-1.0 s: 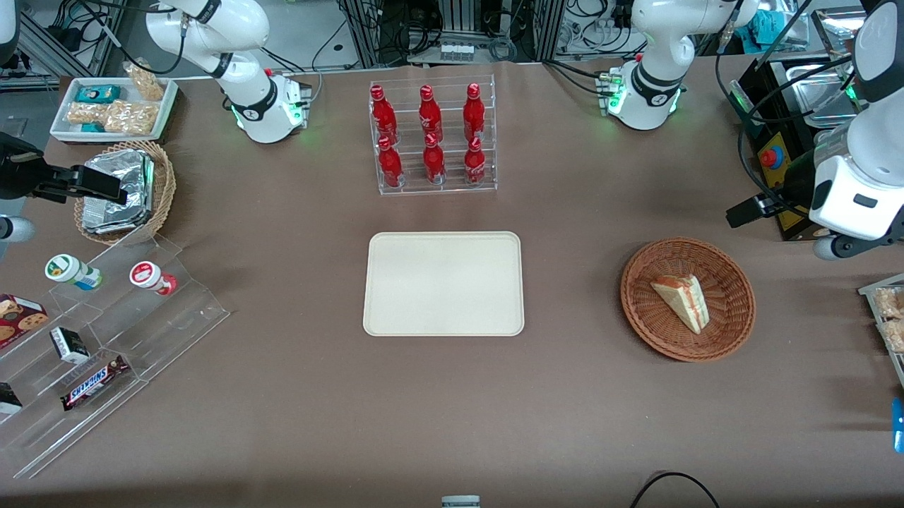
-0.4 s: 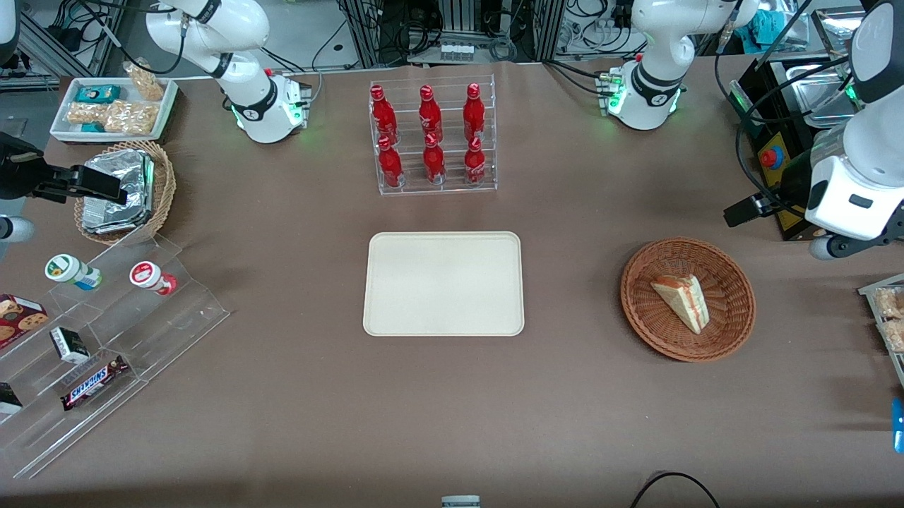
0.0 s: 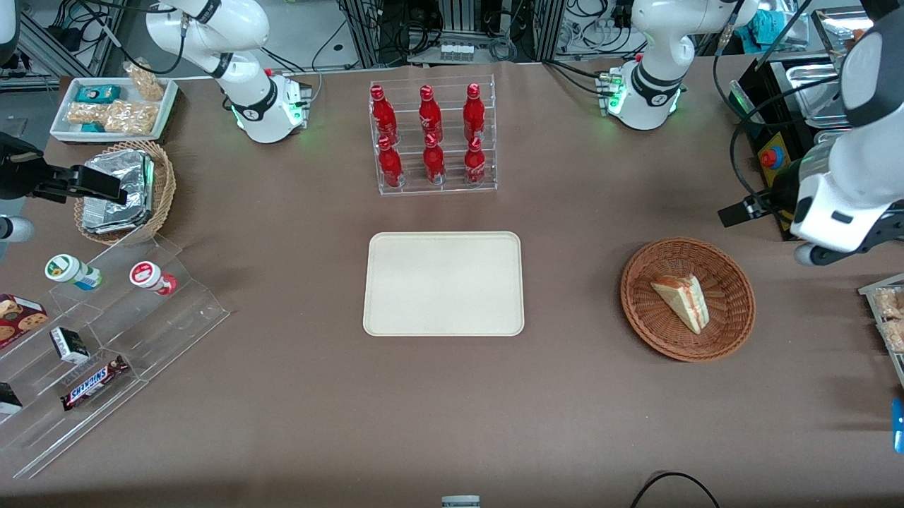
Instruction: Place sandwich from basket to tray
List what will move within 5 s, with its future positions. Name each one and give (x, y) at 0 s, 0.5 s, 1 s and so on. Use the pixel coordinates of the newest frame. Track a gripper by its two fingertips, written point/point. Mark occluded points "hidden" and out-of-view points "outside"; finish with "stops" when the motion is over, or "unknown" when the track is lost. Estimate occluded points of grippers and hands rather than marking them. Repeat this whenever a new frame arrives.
triangular sandwich: (684, 301) (684, 301) (684, 301) (684, 301) (684, 301) (682, 303) (685, 297) (613, 281) (551, 281) (498, 281) (464, 280)
gripper: (724, 218)/(773, 197) (693, 254)/(735, 234) (668, 288)/(697, 262) (666, 296)/(691, 270) (669, 305)/(692, 279) (673, 298)/(680, 290) (682, 287)/(688, 282) (610, 263)/(617, 260) (544, 247)/(550, 245) (493, 256)/(502, 255) (462, 254)/(470, 254)

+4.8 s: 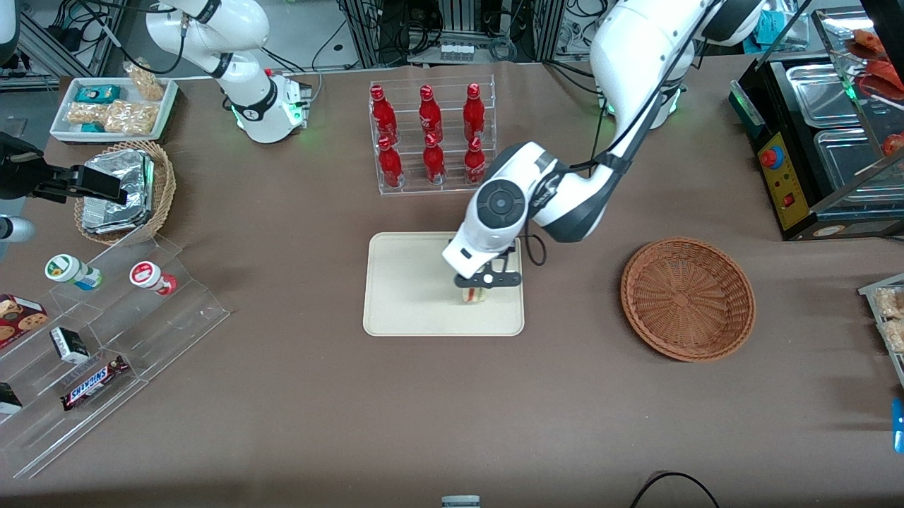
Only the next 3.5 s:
triangular sandwich: (473, 281) (448, 278) stops
gripper: (473, 255)/(482, 255) (450, 255)/(457, 255) (448, 263)/(456, 263) (436, 265)/(468, 263) (477, 270)/(522, 266) (642, 232)/(696, 231) (744, 190)/(801, 183) (753, 190)/(811, 178)

